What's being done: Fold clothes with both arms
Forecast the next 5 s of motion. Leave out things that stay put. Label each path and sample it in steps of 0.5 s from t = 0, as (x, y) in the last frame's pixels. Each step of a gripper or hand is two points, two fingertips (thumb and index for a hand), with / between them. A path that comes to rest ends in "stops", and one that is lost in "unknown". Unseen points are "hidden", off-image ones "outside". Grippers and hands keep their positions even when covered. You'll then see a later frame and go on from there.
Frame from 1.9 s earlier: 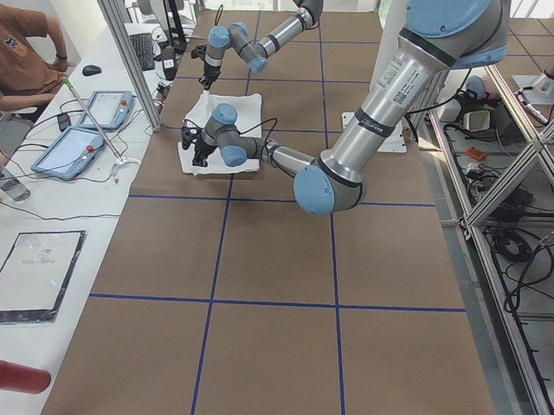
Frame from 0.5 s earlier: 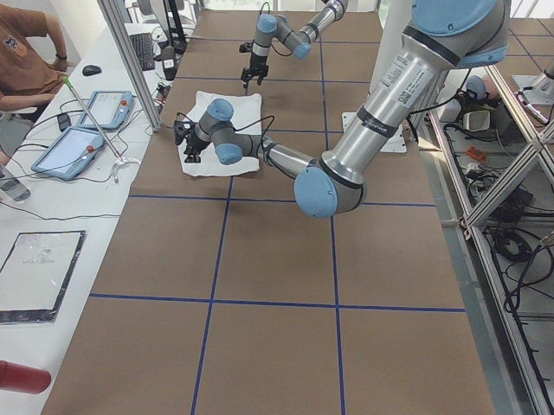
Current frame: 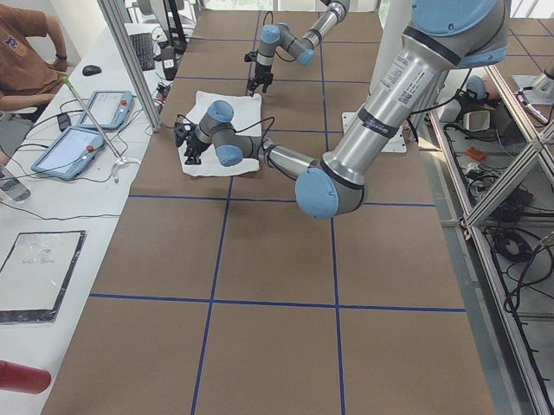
white cloth garment: (222, 135) (222, 135) (241, 124) (262, 112) (296, 106) (300, 105) (301, 105) (301, 105) (301, 105) (291, 110) (279, 116)
human hand on the left: (49, 97)/(54, 101) (49, 97)/(54, 101) (49, 97)/(54, 101) (49, 97)/(54, 101) (49, 97)/(54, 101) (49, 98)/(50, 104) (49, 99)/(46, 108) (37, 103)/(37, 112) (25, 106)/(28, 115) (17, 106)/(17, 116) (13, 108)/(13, 118)
human hand on the right: (52, 66)/(55, 73) (52, 66)/(55, 73) (52, 66)/(55, 73) (52, 66)/(55, 73) (52, 66)/(55, 73) (52, 66)/(55, 73) (53, 67)/(56, 73) (59, 65)/(65, 70) (65, 63)/(73, 67) (57, 64)/(62, 71) (55, 65)/(58, 73)
robot's left gripper: (187, 164)/(186, 156) (188, 166)/(187, 158) (188, 166)/(188, 158) (200, 150)/(199, 142) (236, 125)/(234, 116) (272, 120)/(267, 108) (297, 135)/(289, 123) (303, 143)/(295, 132) (295, 144)/(290, 137) (264, 143)/(264, 143) (213, 143)/(213, 143)
robot's right gripper: (253, 98)/(264, 94) (257, 100)/(262, 98) (264, 93)/(264, 93) (300, 74)/(300, 74) (346, 76)/(347, 76) (334, 73)/(342, 67) (268, 57)/(281, 56) (247, 57)/(260, 56) stops

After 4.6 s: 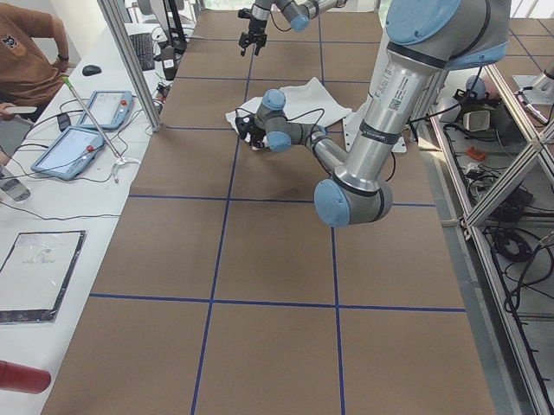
white cloth garment: (287, 112) (275, 118) (263, 125) (258, 128) stops
human hand on the left: (15, 105)/(14, 116) (13, 109)/(12, 119) (11, 113)/(10, 122) stops
robot's left gripper: (250, 144)/(250, 144) (204, 141)/(204, 140) (193, 139)/(192, 135) (199, 142)/(197, 130) (205, 145)/(203, 134) (205, 148)/(204, 136) (206, 149)/(204, 137) (206, 144)/(205, 132) (209, 145)/(207, 133) stops
robot's right gripper: (244, 57)/(256, 57) (247, 62)/(260, 61) (261, 80)/(272, 77) (287, 104)/(295, 96) (299, 110)/(298, 98) (299, 110)/(293, 98) (295, 100)/(290, 87) (299, 93)/(297, 80) (298, 99)/(304, 89) (302, 106)/(313, 99) (301, 110)/(313, 104)

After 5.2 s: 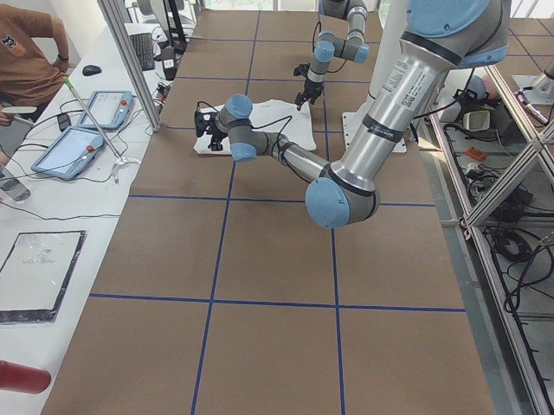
human hand on the left: (10, 116)/(10, 124) (10, 116)/(10, 124) (10, 116)/(10, 124) (10, 117)/(11, 126) (9, 118)/(13, 129) (10, 119)/(15, 132) (22, 114)/(25, 125) (35, 110)/(34, 119) (44, 105)/(42, 112) (48, 99)/(46, 106) (48, 99)/(46, 106)
robot's left gripper: (210, 147)/(209, 135) (210, 147)/(209, 135) (210, 147)/(209, 135) (215, 143)/(214, 130) (245, 138)/(241, 126) (294, 138)/(288, 128) (320, 148)/(313, 138) (327, 151)/(320, 141) (327, 148)/(323, 143) (326, 134)/(326, 134) (316, 115)/(316, 115)
robot's right gripper: (299, 111)/(312, 105) (296, 113)/(309, 108) (300, 114)/(305, 112) (303, 110)/(303, 110) (309, 108)/(310, 107) (316, 106)/(317, 106) (317, 106)/(317, 106) (317, 106)/(317, 106) (317, 106)/(317, 106) (317, 104)/(318, 104) (313, 90)/(314, 90)

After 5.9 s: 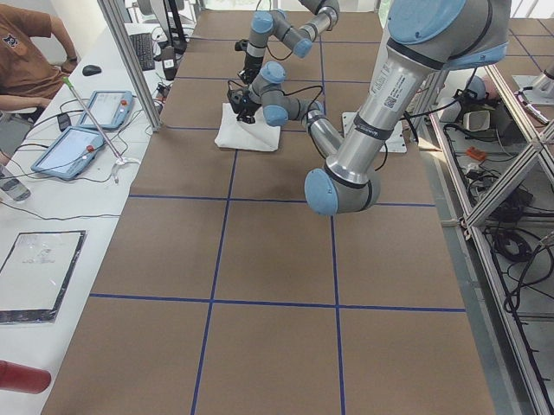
robot's left gripper: (239, 120)/(239, 120) (222, 123)/(222, 123) (218, 128)/(217, 125) (212, 147)/(213, 129) (198, 184)/(209, 165) (181, 229)/(199, 210) (174, 266)/(197, 243) (196, 273)/(217, 248) (203, 270)/(222, 244) (209, 256)/(229, 231) (223, 252)/(242, 227)
robot's right gripper: (248, 91)/(249, 91) (231, 94)/(232, 94) (224, 94)/(230, 91) (218, 75)/(229, 67) (228, 49)/(234, 41) (240, 24)/(243, 17) (258, 11)/(259, 4) (265, 10)/(264, 2) stops

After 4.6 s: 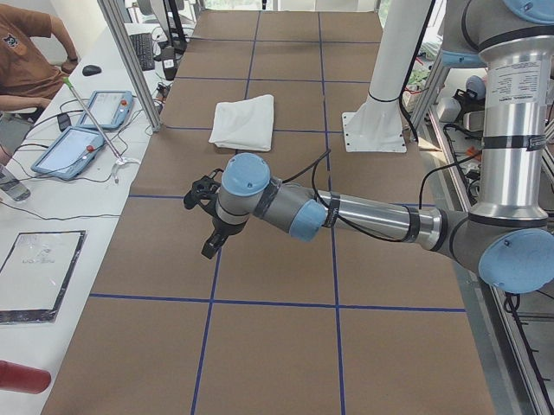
human hand on the left: (48, 99)/(47, 106) (48, 99)/(47, 106) (48, 99)/(47, 106) (48, 99)/(47, 106) (48, 99)/(47, 106) (55, 88)/(57, 100) (64, 76)/(71, 93) stops
robot's left gripper: (211, 253)/(231, 228) (230, 252)/(249, 227) (239, 253)/(257, 228) (240, 258)/(258, 232) (241, 263)/(258, 237) stops
robot's right gripper: (265, 11)/(265, 4) (268, 11)/(267, 5) (276, 10)/(275, 4) (277, 10)/(276, 3) (273, 12)/(272, 5) stops

